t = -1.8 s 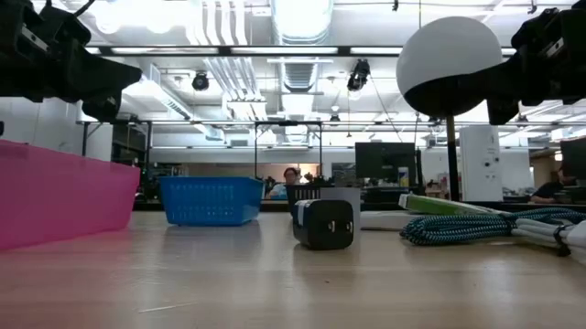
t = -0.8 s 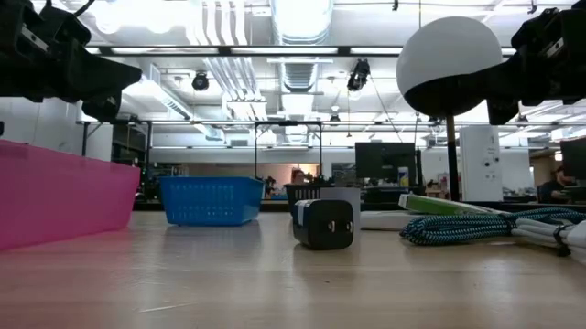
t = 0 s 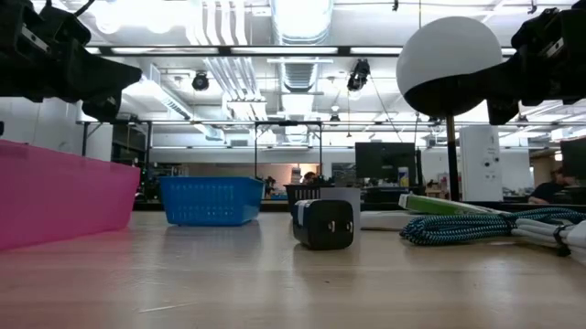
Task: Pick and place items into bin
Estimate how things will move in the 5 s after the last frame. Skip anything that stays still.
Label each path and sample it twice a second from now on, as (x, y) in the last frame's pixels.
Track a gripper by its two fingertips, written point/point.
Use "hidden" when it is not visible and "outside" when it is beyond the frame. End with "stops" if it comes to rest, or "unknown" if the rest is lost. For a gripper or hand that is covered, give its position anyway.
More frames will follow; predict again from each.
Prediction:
left gripper: (142, 71)/(140, 76) (142, 71)/(140, 76) (142, 71)/(140, 76) (142, 56)/(140, 60) (139, 17)/(143, 25) (144, 0)/(153, 31) (145, 2)/(154, 33) (145, 2)/(154, 33) (147, 8)/(157, 38) stops
right gripper: (455, 80)/(457, 84) (455, 80)/(457, 84) (454, 79)/(456, 83) (455, 77)/(457, 81) (459, 41)/(457, 50) (449, 0)/(444, 0) (427, 0)/(421, 0) (427, 15)/(421, 12) (450, 86)/(448, 65) (459, 151)/(454, 136) (459, 184)/(451, 169)

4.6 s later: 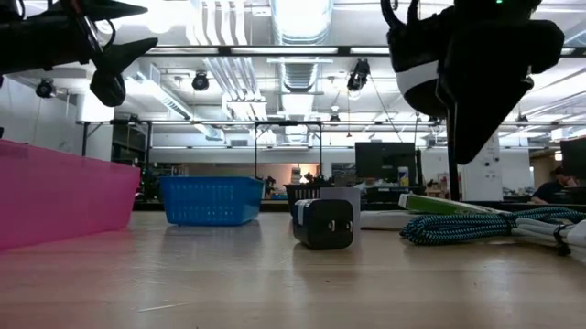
green and white flat box: (451, 207) (451, 207) (451, 207) (446, 209) (443, 209) (440, 208) (437, 200) (433, 192) (421, 180) (390, 145) (351, 93)
left gripper: (148, 10)/(157, 40) (149, 12)/(158, 41) (151, 14)/(160, 43) (150, 14)/(160, 43) (150, 14)/(160, 43) (150, 14)/(160, 43) (150, 14)/(160, 43) (150, 14)/(160, 43) (150, 13)/(160, 42) (147, 6)/(160, 37) (143, 1)/(162, 23)
right gripper: (461, 164)/(455, 151) (458, 189)/(450, 173) (459, 215)/(448, 198) (458, 223)/(444, 207) (450, 222)/(439, 207) (442, 218)/(437, 206) (434, 199)/(430, 188) (425, 180)/(423, 171) (412, 158)/(411, 150) (381, 114)/(382, 106) (344, 57)/(345, 49)

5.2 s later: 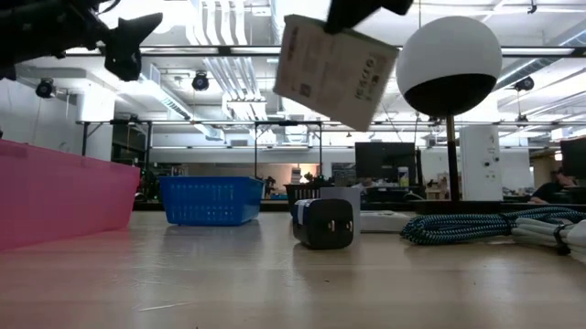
green and white flat box: (335, 72) (305, 44) (304, 41) (301, 38) (298, 36) (295, 33) (279, 58) (262, 85) (242, 120) (222, 154) (217, 170)
left gripper: (142, 0)/(163, 16) (188, 0)/(206, 5) (237, 0)/(250, 6) (251, 2)/(259, 8) (257, 4)/(260, 10) (262, 6)/(260, 12) (255, 31)/(252, 36) (247, 59)/(244, 62) (233, 96)/(232, 96) (219, 133)/(220, 129) (219, 154)/(220, 145)
right gripper: (330, 34)/(331, 27) (300, 3)/(304, 0) (300, 0)/(304, 0) (302, 0)/(303, 0) (304, 0)/(303, 0) (307, 0)/(302, 0) (327, 23)/(316, 15) (343, 42)/(328, 27) (345, 44)/(330, 31) (347, 46)/(332, 34) (347, 47)/(332, 35)

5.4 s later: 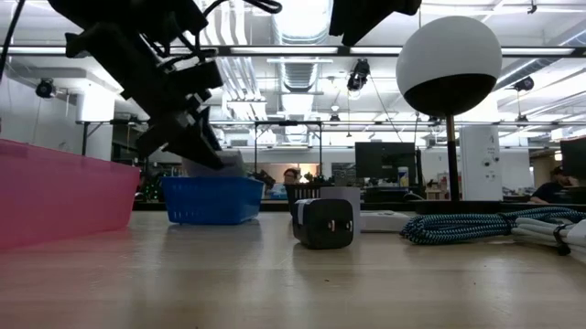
green and white flat box: (217, 180) (214, 202) (213, 211) stops
left gripper: (223, 168)/(223, 154) (221, 154)/(232, 144) (230, 108)/(240, 101) (230, 44)/(235, 38) (217, 14)/(221, 8) (217, 19)/(221, 11) (222, 20)/(220, 7) stops
right gripper: (347, 47)/(332, 35) (347, 47)/(332, 35) (384, 73)/(359, 65) (416, 122)/(383, 118) (420, 176)/(387, 169) (425, 208)/(391, 202) (413, 217)/(381, 212) (410, 222)/(384, 217) (410, 222)/(390, 218) (418, 222)/(403, 218) (411, 210)/(396, 207)

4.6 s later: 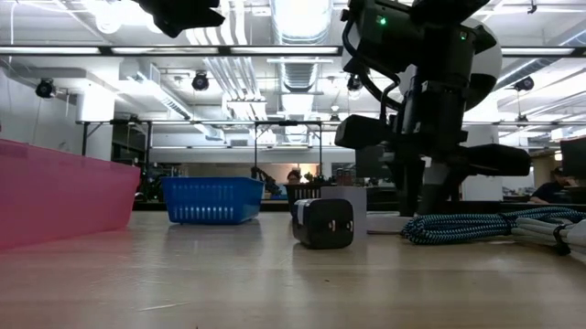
white box with product picture: (385, 223) (380, 212) (307, 137) (286, 80) (279, 26) (266, 19) (258, 24) (257, 30) (259, 38) (257, 42) (256, 44)
left gripper: (225, 20)/(220, 4) (225, 20)/(220, 4) (224, 22)/(220, 4) (230, 13)/(233, 8) (237, 2)/(249, 14) (232, 0)/(242, 9) (227, 0)/(238, 20) (228, 0)/(238, 29) (237, 4)/(237, 37) (240, 13)/(236, 41) (240, 18)/(233, 33)
right gripper: (420, 222)/(406, 218) (408, 207)/(394, 205) (339, 136)/(329, 132) (311, 82)/(308, 83) (293, 34)/(299, 39) (284, 27)/(291, 32) (281, 29)/(287, 32) (280, 31)/(287, 33) (281, 36)/(287, 39) (278, 38)/(285, 41) (276, 39)/(284, 41)

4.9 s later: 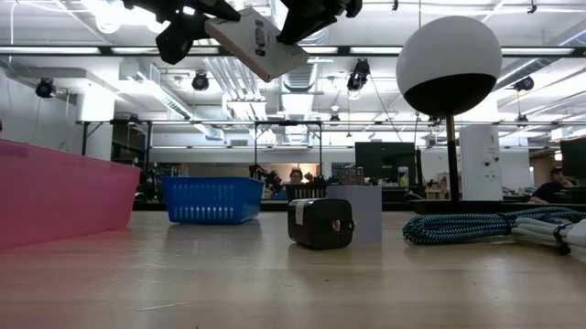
white box with product picture: (256, 44) (256, 46) (246, 72) (234, 114) (224, 151) (223, 162) (222, 177) (219, 200) (218, 205) stops
left gripper: (240, 17)/(233, 35) (238, 23)/(233, 27) (232, 47)/(229, 45) (226, 87)/(225, 81) (220, 123)/(222, 116) (220, 135)/(222, 128) (221, 155)/(225, 142) (219, 161)/(229, 148) (237, 114)/(242, 99) (246, 71)/(246, 52) (240, 53)/(236, 33)
right gripper: (277, 39)/(284, 41) (276, 39)/(284, 41) (293, 52)/(303, 52) (306, 62)/(318, 63) (311, 66)/(323, 67) (311, 66)/(323, 67) (311, 66)/(323, 67) (312, 67)/(324, 67) (314, 65)/(327, 71) (325, 54)/(337, 62) (329, 39)/(338, 44)

